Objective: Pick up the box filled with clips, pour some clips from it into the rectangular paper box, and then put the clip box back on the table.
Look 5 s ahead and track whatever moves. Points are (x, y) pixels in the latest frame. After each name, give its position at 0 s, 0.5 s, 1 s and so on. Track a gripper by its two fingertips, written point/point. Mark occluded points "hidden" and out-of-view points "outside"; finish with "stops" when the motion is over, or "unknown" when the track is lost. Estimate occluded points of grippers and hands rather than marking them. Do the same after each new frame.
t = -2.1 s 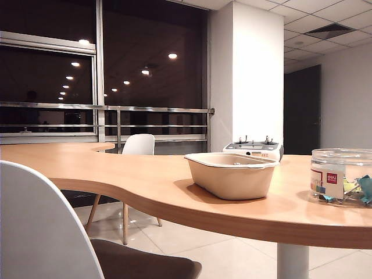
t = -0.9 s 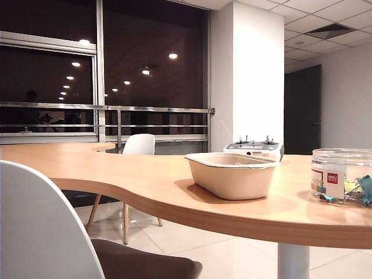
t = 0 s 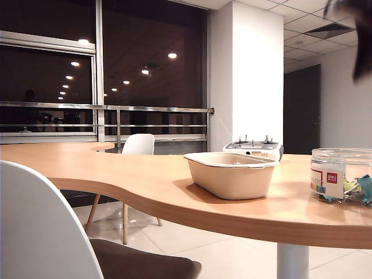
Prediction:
clear plastic jar of binder clips: (346, 176) (346, 176) (346, 176) (346, 175) (341, 163) (309, 137) (226, 89) (227, 111) (231, 122) (234, 119) (225, 118)
robot's left gripper: outside (128, 15)/(128, 15) (129, 12)/(129, 12) (130, 12)/(130, 12) (130, 12)/(130, 12) (130, 11)/(130, 11) (130, 10)/(130, 10) (132, 9)/(132, 9) (133, 13)/(133, 13) (133, 14)/(133, 14) (132, 16)/(132, 16)
robot's right gripper: (355, 82)/(355, 82) (354, 131)/(368, 134) (353, 149)/(370, 152) (362, 173)/(369, 174) (362, 173)/(362, 173) (312, 122)/(313, 122) (234, 78)/(234, 78) (234, 86)/(234, 86) (227, 96)/(227, 95) (221, 95)/(221, 94) (212, 94)/(212, 93)

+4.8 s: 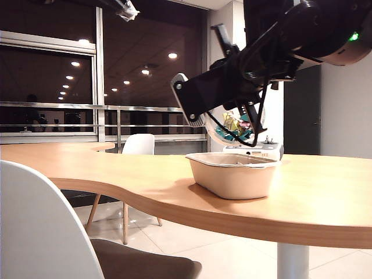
clear plastic jar of binder clips: (235, 118) (217, 116) (218, 111) (222, 105) (226, 100) (229, 97) (231, 109) (260, 96) (235, 118) (230, 117) (229, 109)
robot's right gripper: (219, 94)/(219, 94) (228, 97)/(228, 97) (237, 101)/(238, 101) (240, 97)/(240, 97) (250, 99)/(250, 99) (245, 110)/(246, 110) (251, 129)/(251, 130) (285, 78)/(286, 78) (242, 93)/(242, 93) (222, 78)/(222, 78) (225, 85)/(225, 84)

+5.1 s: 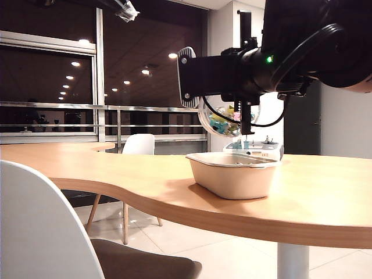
clear plastic jar of binder clips: (229, 107) (232, 108) (236, 108) (236, 100) (227, 93) (226, 91) (234, 98) (238, 99) (233, 119) (237, 119) (238, 114)
robot's left gripper: (133, 16)/(133, 16) (133, 15)/(133, 15) (133, 16)/(133, 16) (133, 16)/(133, 16) (133, 15)/(133, 15) (133, 15)/(133, 15) (134, 14)/(134, 14) (134, 13)/(134, 13) (137, 10)/(137, 10) stops
robot's right gripper: (224, 82)/(224, 82) (225, 82)/(225, 81) (229, 93)/(229, 93) (225, 72)/(225, 71) (239, 72)/(240, 71) (247, 75)/(247, 74) (257, 85)/(257, 85) (239, 79)/(239, 79) (221, 94)/(221, 94) (222, 88)/(222, 87) (232, 83)/(232, 82)

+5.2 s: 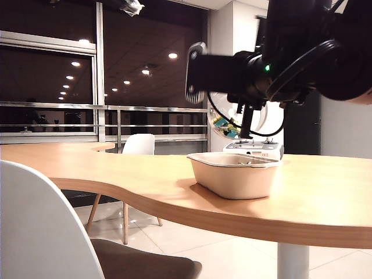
clear plastic jar of binder clips: (237, 110) (252, 98) (317, 65) (328, 108) (320, 152) (319, 166) stops
robot's left gripper: (137, 10)/(137, 10) (136, 12)/(136, 12) (134, 14)/(134, 14) (134, 14)/(134, 14) (134, 14)/(134, 14) (134, 14)/(134, 14) outside outside outside outside outside
robot's right gripper: (236, 84)/(236, 83) (262, 73)/(262, 72) (326, 56)/(327, 56) (353, 105)/(354, 105) (345, 149)/(346, 149) (320, 123)/(335, 121) (336, 60)/(336, 60) outside outside outside outside

